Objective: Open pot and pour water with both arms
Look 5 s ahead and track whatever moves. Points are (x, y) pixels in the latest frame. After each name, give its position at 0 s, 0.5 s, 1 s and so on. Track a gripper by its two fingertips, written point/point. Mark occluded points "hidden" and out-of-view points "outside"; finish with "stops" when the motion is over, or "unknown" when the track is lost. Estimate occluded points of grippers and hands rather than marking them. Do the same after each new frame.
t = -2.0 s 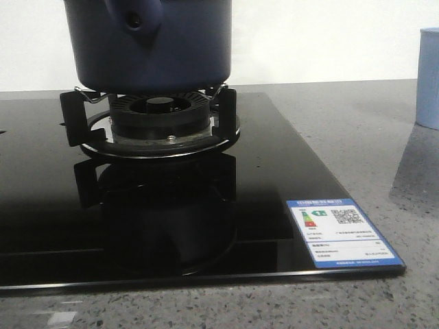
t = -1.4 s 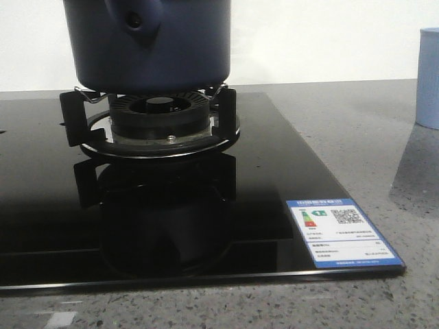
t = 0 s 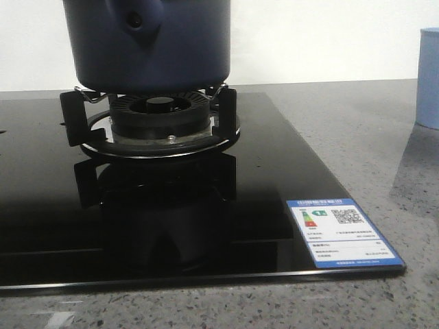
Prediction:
right black gripper: outside outside (412, 84)/(438, 80) (408, 79)/(438, 75) (406, 75)/(438, 73) outside outside outside outside outside outside

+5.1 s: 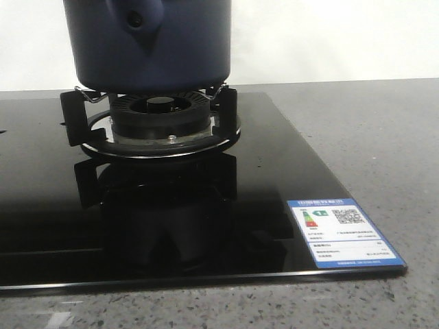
light blue ribbed cup: hidden hidden hidden hidden hidden (432, 21) (421, 62) (418, 73) (419, 76) stops
right black gripper: outside outside outside outside outside outside (391, 68)/(433, 63) (386, 75)/(429, 69) (389, 73)/(432, 68) (404, 82)/(438, 72) (416, 101)/(438, 90)

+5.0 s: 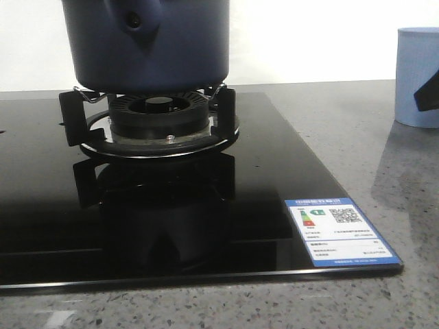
right black gripper: (416, 101)/(438, 90) (429, 27)/(438, 21) outside outside outside outside outside outside outside outside outside

